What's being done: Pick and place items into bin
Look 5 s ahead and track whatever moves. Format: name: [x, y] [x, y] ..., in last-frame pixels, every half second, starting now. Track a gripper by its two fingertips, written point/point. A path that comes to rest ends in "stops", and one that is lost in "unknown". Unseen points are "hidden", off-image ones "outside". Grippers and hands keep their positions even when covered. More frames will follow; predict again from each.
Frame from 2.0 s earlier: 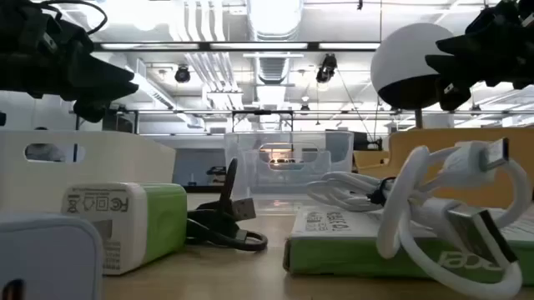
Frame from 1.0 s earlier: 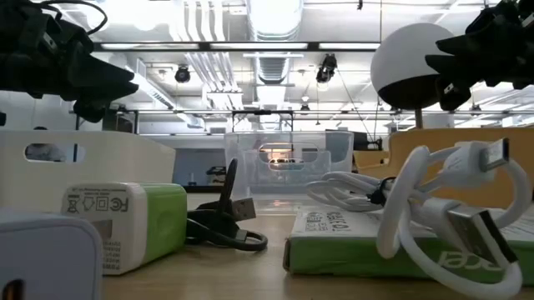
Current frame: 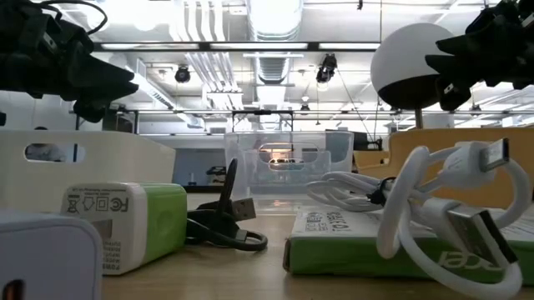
white coiled USB cable: [432, 208] [432, 208] [432, 208] [432, 208] [432, 208] [432, 208] [432, 208] [432, 208] [429, 208] [409, 208] [409, 208]
small black coiled cable: hidden hidden hidden hidden hidden hidden hidden hidden hidden [492, 133] [371, 98]
green Acer box: [421, 241] [421, 241] [421, 241] [421, 241] [421, 241] [421, 241] [421, 241] [421, 241] [418, 241] [408, 242] [408, 242]
robot's left gripper: [138, 95]/[133, 87] [138, 95]/[133, 87] [141, 52]/[137, 38] [127, 5]/outside [126, 24]/[114, 6] [127, 34]/[115, 16] [135, 39]/[125, 22] [138, 42]/[129, 26] [138, 41]/[129, 25] [141, 43]/[133, 27] [143, 19]/[135, 2]
robot's right gripper: [433, 47]/[423, 58] [430, 33]/[421, 46] outside [363, 11]/[363, 26] outside outside outside outside outside outside [287, 48]/[287, 49]

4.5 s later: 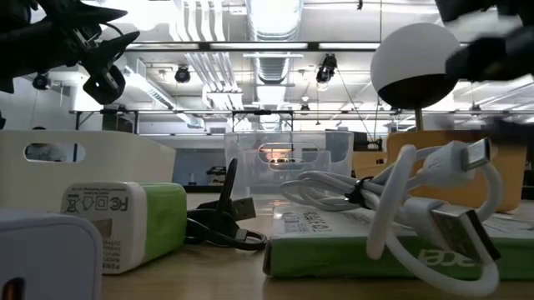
small black coiled cable: [492, 133] [371, 98] [249, 62] [150, 34] [146, 46] [153, 80] [127, 71] [107, 117] [77, 152] hidden hidden
robot's left gripper: [141, 43]/[133, 27] [143, 19]/[135, 2] [157, 50]/[145, 15] [159, 59]/[148, 26] [153, 48]/[151, 42] [145, 69]/[145, 68] [108, 56]/[109, 55] [106, 106]/[107, 106] [94, 147]/[112, 133] [102, 81]/[114, 56] [65, 38]/outside
robot's right gripper: outside [287, 48]/[287, 49] [191, 39]/[192, 40] [141, 30]/[142, 31] [139, 41]/[142, 44] [187, 59]/[203, 71] [209, 66]/[227, 77] [223, 82]/[239, 90] [224, 83]/[239, 90] [265, 88]/[272, 93] [290, 72]/[289, 84]

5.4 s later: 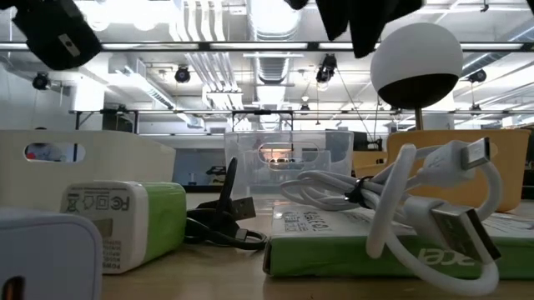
white coiled USB cable: [409, 208] [421, 213] [435, 218] [445, 217] [436, 218] [378, 162] [308, 92] [238, 22] [166, 10] [148, 9] [144, 8]
green Acer box: [408, 242] [408, 242] [408, 242] [408, 242] [408, 242] [405, 241] [402, 241] [398, 240] stops
robot's left gripper: [61, 9]/outside outside outside outside outside outside outside outside outside [148, 24]/outside [168, 19]/outside
robot's right gripper: [336, 44]/[360, 61] [331, 145]/[379, 154] [364, 197]/[404, 195] [358, 205]/[399, 206] [365, 194]/[419, 194] [379, 248]/[434, 242] [342, 209]/[347, 209] [213, 9]/[216, 12] [147, 15]/[150, 17] [155, 18]/[158, 21] [146, 12]/[149, 15]

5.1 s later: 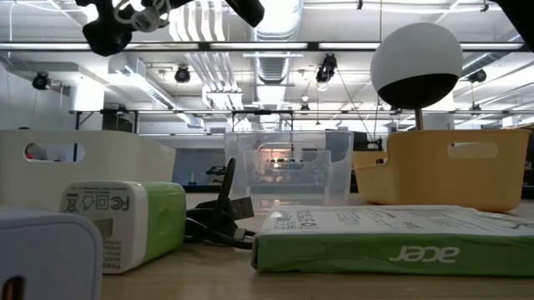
white coiled USB cable: [143, 7] [144, 10] [104, 112] [88, 143] [63, 157] hidden hidden hidden hidden hidden hidden
robot's left gripper: [167, 20]/outside [166, 5]/[165, 0] [127, 87]/[127, 87] [104, 126]/[107, 123] [106, 125]/[120, 109] [100, 101]/[110, 84] [101, 112]/[103, 110] [103, 94]/[94, 95] [124, 121]/[114, 123] [118, 138]/[108, 139] [108, 133]/[108, 133]
robot's right gripper: [146, 13]/[150, 15] [144, 11]/[152, 18] outside/[212, 19] outside/[226, 15] outside/[230, 1] [226, 2]/[262, 33] [213, 12]/[246, 37] [215, 13]/[247, 38] [215, 15]/[246, 39] stops

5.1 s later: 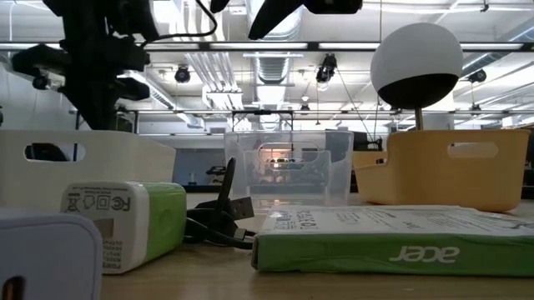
black USB cable with strap: [202, 221] [202, 221] [202, 221] [202, 221] [202, 221] [202, 221] [202, 221] [197, 211] [170, 162] [142, 87] [107, 105]
green and white charger: [122, 227] [122, 227] [122, 227] [122, 227] [122, 227] [122, 227] [122, 227] [119, 227] [105, 227] stops
robot's left gripper: [104, 131]/[104, 131] [117, 148]/[117, 148] [110, 180]/[110, 180] [146, 104]/[146, 104] [114, 16]/outside [130, 94]/[105, 82] [121, 180]/[84, 174] [135, 203]/[106, 203] [104, 192]/[103, 192] [88, 32]/[88, 32] [96, 114]/[97, 113]
robot's right gripper: [217, 19]/[248, 43] [223, 35]/[255, 56] [232, 48]/[265, 69] [229, 45]/[261, 66] outside/[243, 42] outside/[323, 35] outside outside outside outside/[396, 20] outside/[379, 28]

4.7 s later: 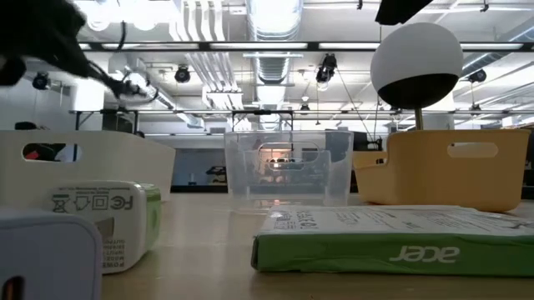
black USB cable with strap: [119, 86] [99, 118] [79, 151] stops
green and white charger: [103, 227] [103, 227] [103, 227] [103, 227] [103, 227] [103, 227] [121, 222] [218, 89] [279, 90] [297, 168] [302, 190]
robot's left gripper: [88, 69]/[88, 69] [93, 129]/[102, 121] [78, 50]/[70, 13] [53, 74]/[26, 33] [51, 34]/outside [53, 33]/outside [54, 34]/outside [54, 32]/outside [56, 31]/outside [57, 29]/outside outside
robot's right gripper: outside/[380, 28] outside/[373, 22] outside [129, 47]/[174, 99] [88, 164]/[146, 169] [82, 203]/[142, 201] [100, 237]/[142, 229] [142, 72]/[174, 94] [291, 74]/[306, 77] [270, 144]/[282, 146] [193, 20]/[219, 54]

